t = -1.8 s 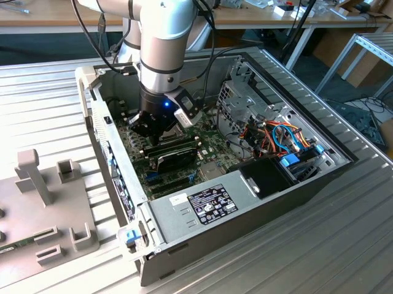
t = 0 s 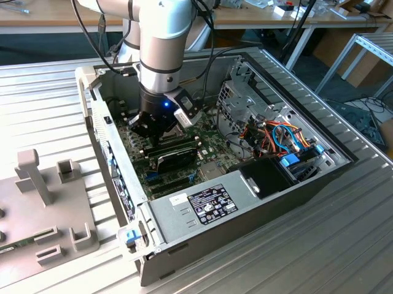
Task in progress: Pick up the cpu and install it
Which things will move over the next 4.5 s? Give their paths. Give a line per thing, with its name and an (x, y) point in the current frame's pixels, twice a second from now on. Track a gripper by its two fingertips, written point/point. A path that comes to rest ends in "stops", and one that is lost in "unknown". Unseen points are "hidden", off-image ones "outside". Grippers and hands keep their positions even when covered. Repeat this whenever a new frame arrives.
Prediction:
gripper: (154, 144)/(153, 144) (154, 140)/(154, 140) (155, 135)/(155, 135) (156, 126)/(156, 126) (157, 121)/(156, 121) (157, 121)/(157, 121) (163, 119)/(163, 119) (171, 118)/(170, 118) (177, 116)/(177, 116) (176, 114)/(175, 114)

